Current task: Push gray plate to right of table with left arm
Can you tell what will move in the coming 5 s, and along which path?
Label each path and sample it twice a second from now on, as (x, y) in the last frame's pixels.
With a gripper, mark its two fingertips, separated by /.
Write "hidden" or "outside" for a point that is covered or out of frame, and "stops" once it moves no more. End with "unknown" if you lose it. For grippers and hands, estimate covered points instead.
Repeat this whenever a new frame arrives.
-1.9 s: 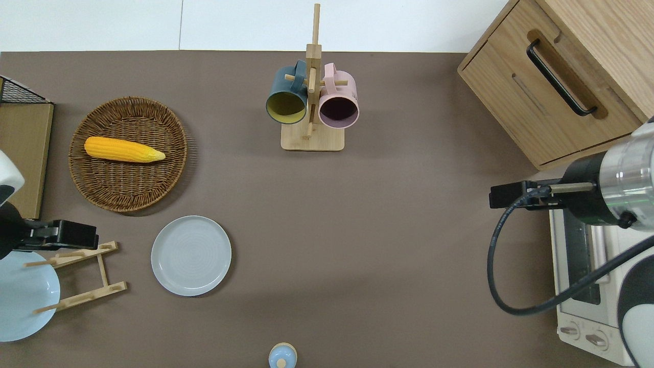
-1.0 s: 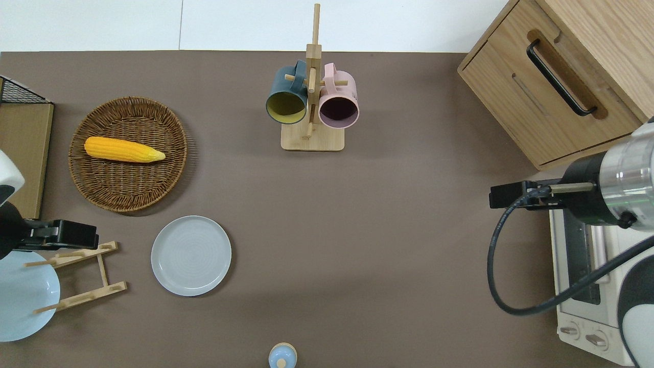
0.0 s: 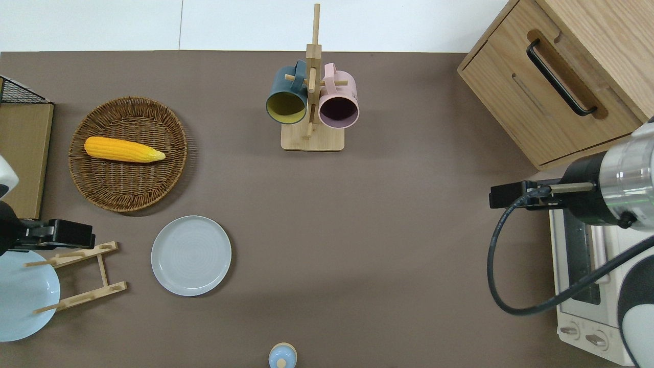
robot's left gripper: (91, 242)/(31, 246) (90, 242)/(30, 246) (87, 242)/(28, 247) (85, 241)/(27, 246) (90, 242)/(33, 247) (114, 248)/(62, 252) (124, 253)/(77, 256) (138, 254)/(95, 256) (151, 257)/(111, 259) (157, 257)/(121, 260) (159, 259)/(125, 261)

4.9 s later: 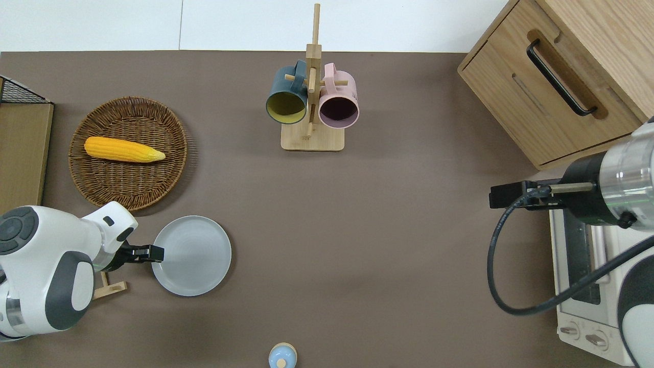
gray plate: (191, 256) (191, 256) (191, 256) (191, 256) (194, 257) (213, 255) (244, 252) (272, 252) (299, 255) (325, 257) (349, 257)
robot's left gripper: (159, 258)/(124, 261) (161, 260)/(127, 262) (161, 261)/(137, 262) (155, 261)/(151, 262) (155, 261)/(154, 261) (183, 259)/(182, 259) (210, 259)/(209, 259) (239, 262)/(238, 262) (263, 265)/(262, 266) (291, 271)/(290, 271) (317, 272)/(316, 273)

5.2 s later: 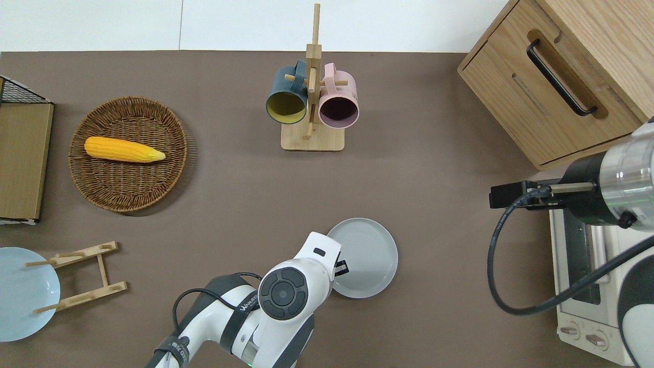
gray plate: (359, 258) (376, 259) (386, 260) stops
robot's left gripper: (326, 273)/(325, 274) (342, 274)/(341, 275) (354, 276)/(353, 276) (366, 271)/(345, 279) (362, 268)/(327, 278) (315, 254)/(277, 260) (242, 238)/(200, 243) (169, 236)/(124, 240) (127, 233)/(76, 237) (115, 221)/(61, 224) (116, 210)/(62, 214)

